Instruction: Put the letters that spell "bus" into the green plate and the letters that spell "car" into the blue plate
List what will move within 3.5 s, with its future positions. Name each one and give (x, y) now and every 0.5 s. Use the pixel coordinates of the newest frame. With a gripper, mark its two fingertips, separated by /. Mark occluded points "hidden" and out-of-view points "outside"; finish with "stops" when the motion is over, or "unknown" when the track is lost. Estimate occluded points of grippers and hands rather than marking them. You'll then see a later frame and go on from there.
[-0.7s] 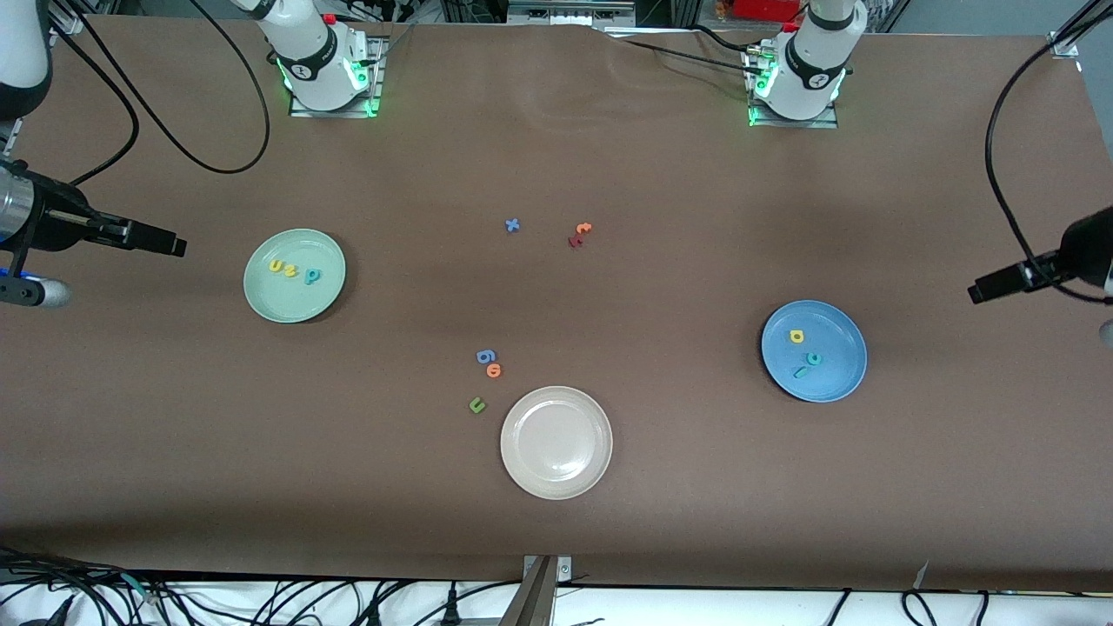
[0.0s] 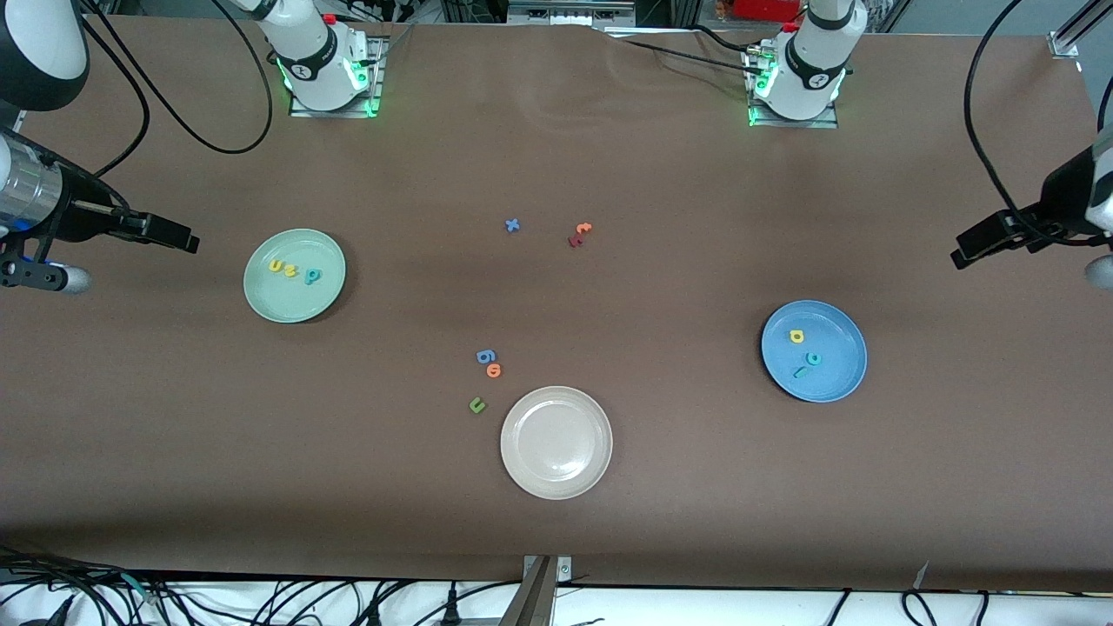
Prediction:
robot's left gripper: (956, 262)/(1022, 248) (946, 251)/(1015, 247) (948, 246)/(1021, 243) (949, 239)/(1022, 236) stops
robot's right gripper: (138, 236)/(195, 247) (129, 222)/(186, 240) (88, 188)/(143, 214) (73, 211)/(127, 239) (148, 237)/(210, 261) (142, 232)/(201, 255) (125, 253)/(181, 272) (120, 252)/(177, 271)

